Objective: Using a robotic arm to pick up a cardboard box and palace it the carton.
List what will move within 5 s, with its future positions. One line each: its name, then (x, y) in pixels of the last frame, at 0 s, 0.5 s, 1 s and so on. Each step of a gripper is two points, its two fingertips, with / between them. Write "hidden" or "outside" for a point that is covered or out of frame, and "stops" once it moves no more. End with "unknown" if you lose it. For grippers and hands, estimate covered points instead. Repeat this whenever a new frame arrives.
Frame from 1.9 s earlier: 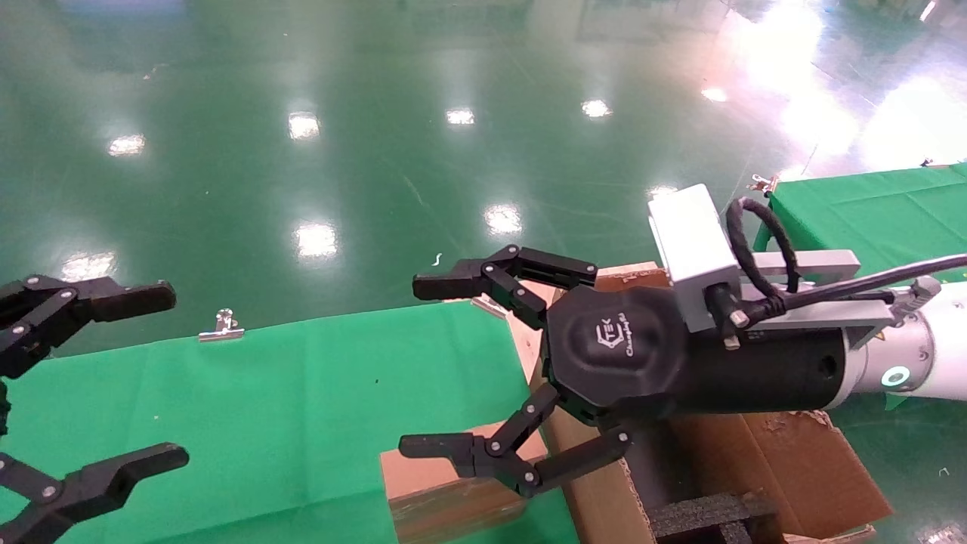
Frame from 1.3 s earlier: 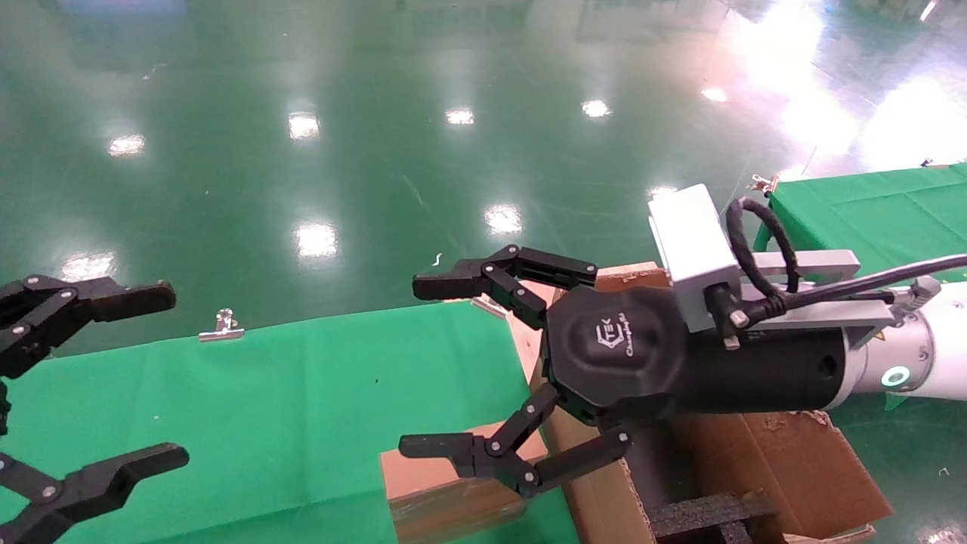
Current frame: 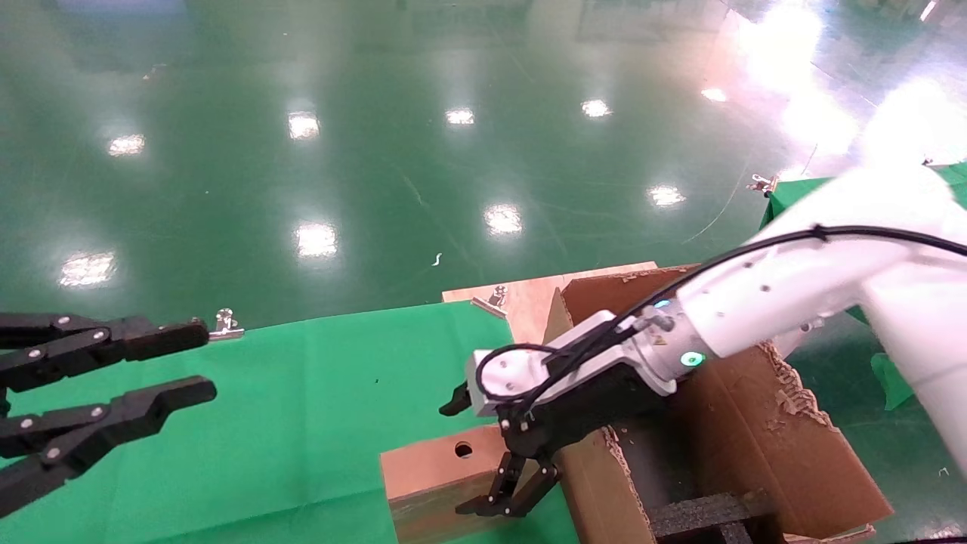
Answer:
small brown cardboard box: (459, 482) (459, 482) (459, 482) (459, 482) (465, 487) (459, 357) (506, 255) (692, 292) (724, 359) (740, 390) (766, 395)
robot's left gripper: (130, 404)/(121, 337) (134, 377)/(132, 359) (134, 375)/(132, 360) (131, 397)/(124, 342) (116, 432)/(104, 319) (103, 451)/(90, 310) stops
robot's right gripper: (460, 490)/(448, 413) (482, 491)/(458, 421) (487, 492)/(462, 425) (479, 486)/(459, 434) (469, 469)/(460, 444) (468, 342)/(464, 326) (527, 231)/(525, 216) (692, 257)/(693, 244) (760, 350)/(761, 338) (759, 358)/(761, 346) (781, 366)/(787, 357)

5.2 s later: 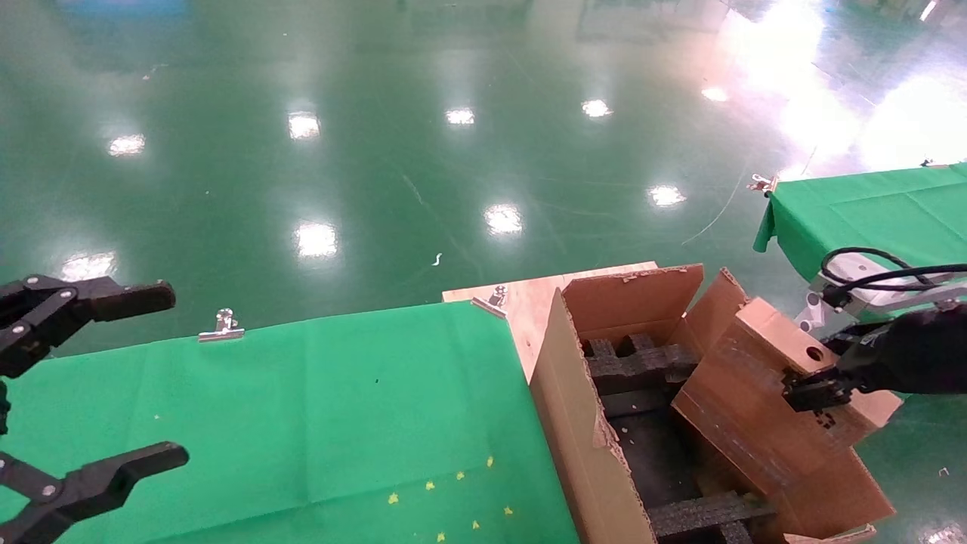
small brown cardboard box: (783, 396) (781, 437) (787, 385) (769, 397) (751, 409) (740, 420) (731, 431) (723, 436) (720, 433) (715, 435) (707, 440)
robot's right gripper: (784, 371)/(791, 364) (781, 393)/(790, 389) (790, 356)/(800, 354) (776, 370)/(785, 368) (757, 387)/(767, 385) (734, 409)/(743, 407) (727, 433)/(736, 431) (717, 434)/(725, 431) (713, 429)/(723, 426) (710, 408)/(731, 401) (673, 324)/(713, 308)

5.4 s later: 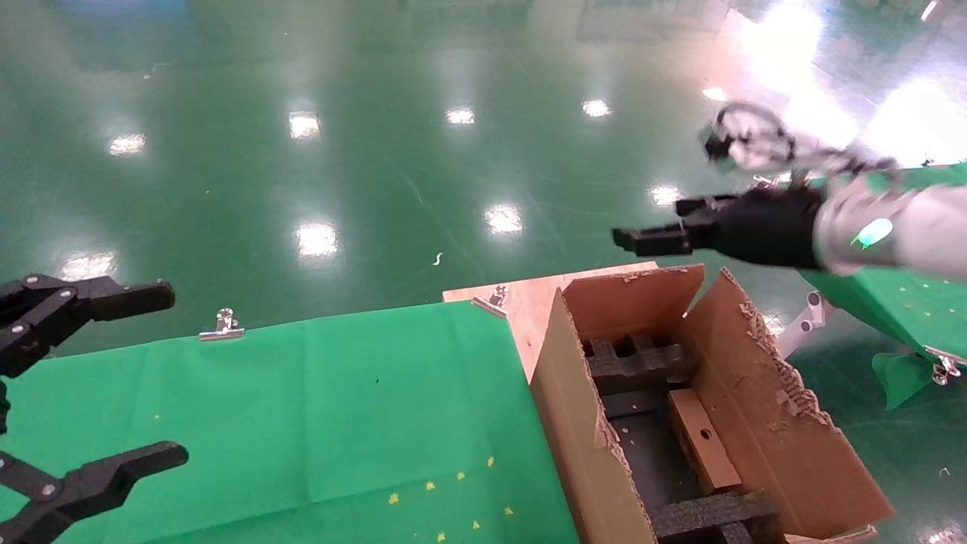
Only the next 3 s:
robot's right gripper: (635, 243)/(683, 224) (612, 241)/(660, 222) (559, 276)/(601, 248) (491, 320)/(525, 275) (437, 364)/(460, 293) (420, 408)/(428, 294) (426, 422)/(429, 292)

